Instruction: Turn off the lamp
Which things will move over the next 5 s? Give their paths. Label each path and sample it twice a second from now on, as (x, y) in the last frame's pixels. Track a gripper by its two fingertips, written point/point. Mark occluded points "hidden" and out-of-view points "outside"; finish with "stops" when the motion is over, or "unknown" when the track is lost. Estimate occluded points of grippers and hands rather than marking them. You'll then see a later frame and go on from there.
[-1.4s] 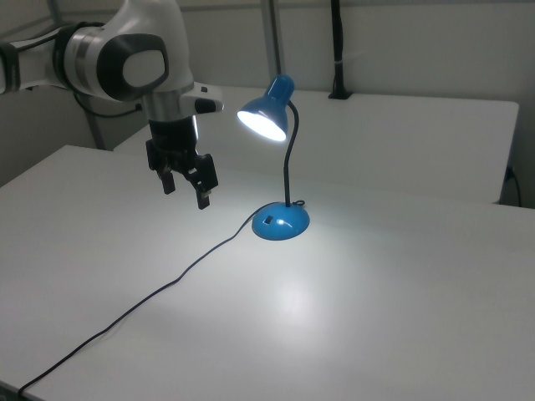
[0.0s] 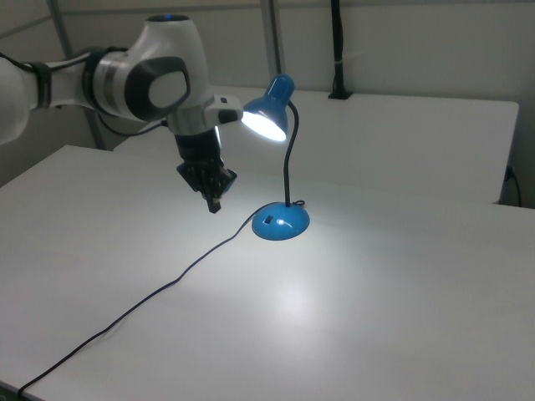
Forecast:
gripper: (217, 211)/(216, 211) (248, 223)/(248, 223) (267, 216)/(267, 215) (259, 226)/(259, 225) (265, 228)/(264, 228) (265, 223)/(265, 223) (263, 224)/(263, 224) (264, 218)/(264, 218) (265, 219)/(265, 219) (265, 222)/(265, 222) (262, 224)/(262, 224)

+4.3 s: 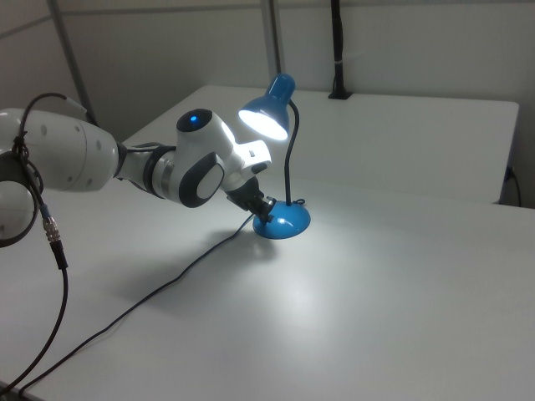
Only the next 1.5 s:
gripper: (265, 220)/(265, 220) (265, 222)/(265, 222) (244, 220)/(244, 220) (205, 197)/(197, 194)

